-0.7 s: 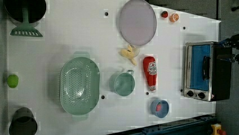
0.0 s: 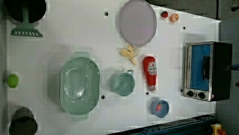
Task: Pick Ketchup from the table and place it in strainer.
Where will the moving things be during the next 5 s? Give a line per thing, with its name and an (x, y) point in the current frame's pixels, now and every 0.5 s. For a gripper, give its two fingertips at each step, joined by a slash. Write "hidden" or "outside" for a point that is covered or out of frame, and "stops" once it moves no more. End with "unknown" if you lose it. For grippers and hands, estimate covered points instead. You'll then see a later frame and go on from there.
red plush ketchup bottle: (150, 73) (150, 73) (150, 73) (150, 73) (150, 73) (151, 71) (158, 70) (175, 68) (165, 65) (105, 81) (79, 84)
robot gripper: (231, 67)/(226, 68) (206, 67)/(204, 68) (182, 67)/(181, 68) (158, 68)/(160, 68) (147, 73)/(150, 73) (145, 74)/(148, 73) (152, 73)/(154, 72) (166, 72)/(168, 72) (155, 69)/(158, 70) (95, 86)/(99, 86) (74, 88)/(80, 87)

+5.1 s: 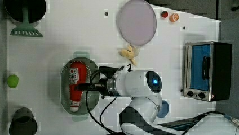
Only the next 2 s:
robot gripper: (75, 87)/(80, 87) (94, 82)/(98, 82) (148, 80)/(150, 80) (191, 63)/(196, 75) (221, 51)/(227, 70)

